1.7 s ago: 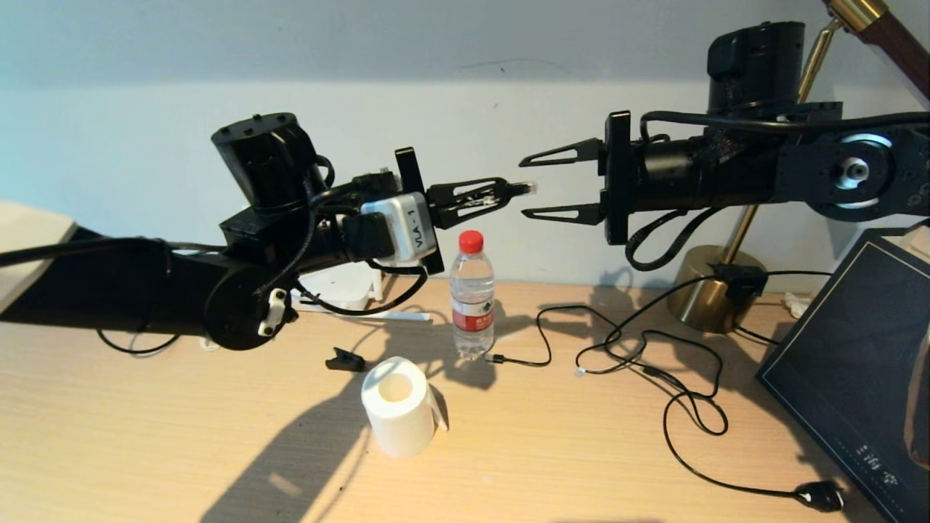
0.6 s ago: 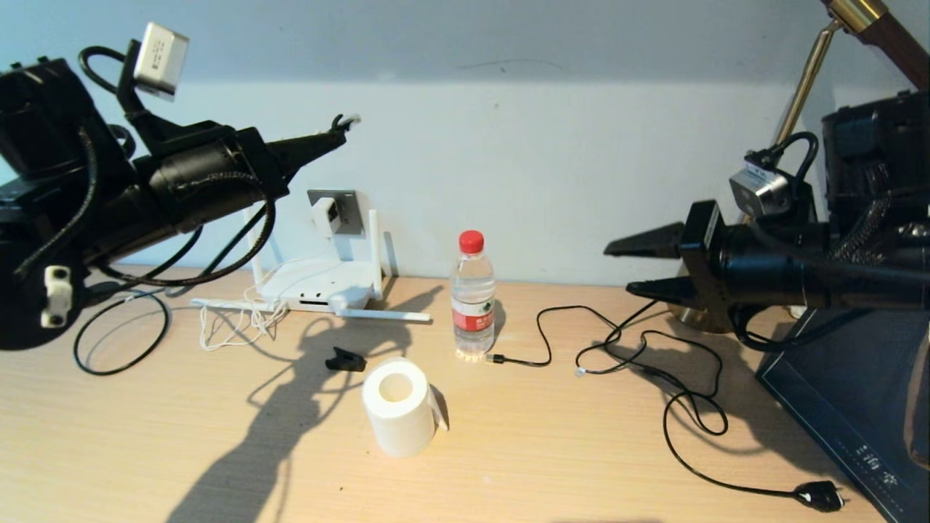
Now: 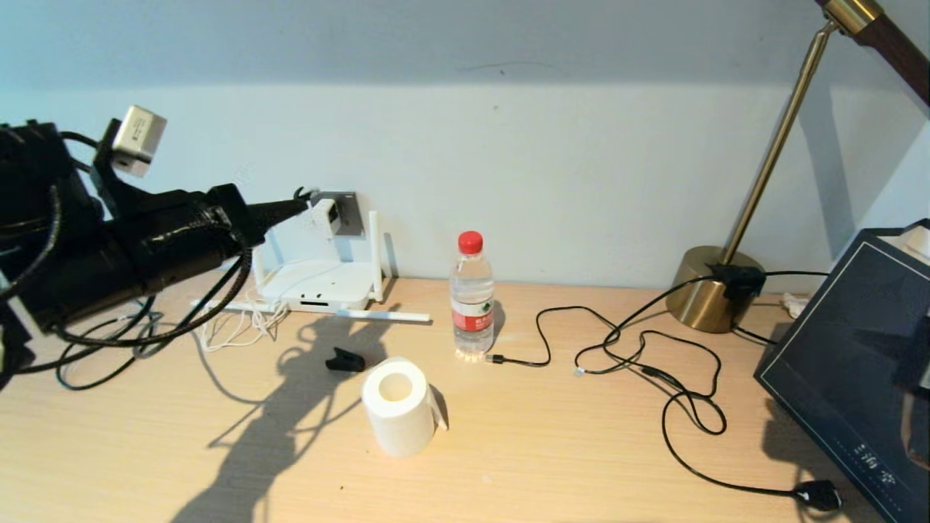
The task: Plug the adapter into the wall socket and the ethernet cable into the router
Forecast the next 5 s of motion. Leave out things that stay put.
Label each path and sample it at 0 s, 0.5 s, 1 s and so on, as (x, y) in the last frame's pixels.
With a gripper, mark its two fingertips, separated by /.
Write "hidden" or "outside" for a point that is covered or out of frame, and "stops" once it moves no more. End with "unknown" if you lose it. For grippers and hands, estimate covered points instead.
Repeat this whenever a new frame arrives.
black ethernet cable: (157, 317) (169, 330) (182, 343) (182, 349) (182, 354) (172, 359) (160, 368) (158, 371) stops
robot's left gripper: (295, 208)/(298, 207) (299, 232)/(302, 231) (310, 237)/(314, 237) (324, 249)/(327, 249) (320, 256)/(324, 256) (304, 275)/(307, 275) (283, 300)/(286, 300) (289, 311)/(292, 311) (292, 321)/(296, 321) stops
robot's right gripper: (860, 334)/(862, 335) outside outside outside outside outside stops

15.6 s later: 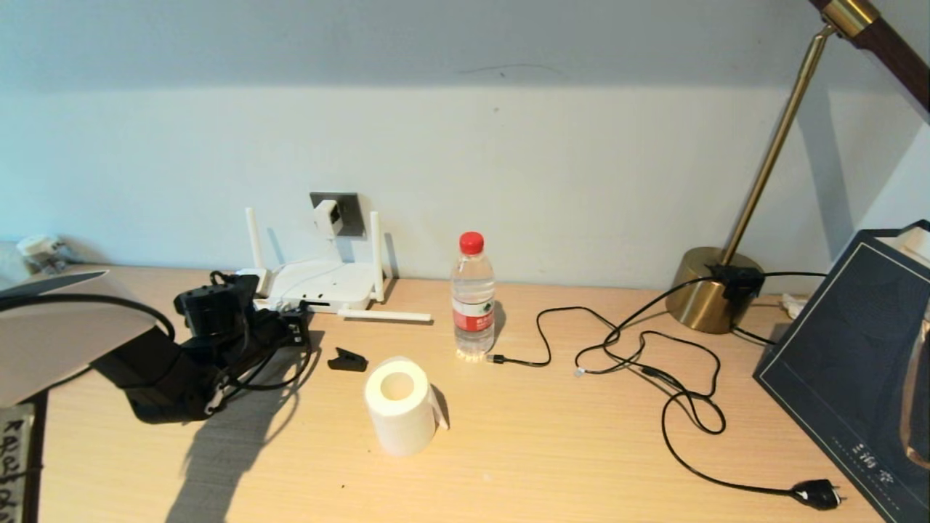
robot's left gripper: (300, 311)/(302, 311) (286, 308)/(314, 309) (275, 309)/(319, 310) (255, 282)/(303, 283) (157, 247)/(160, 247) outside outside outside stops

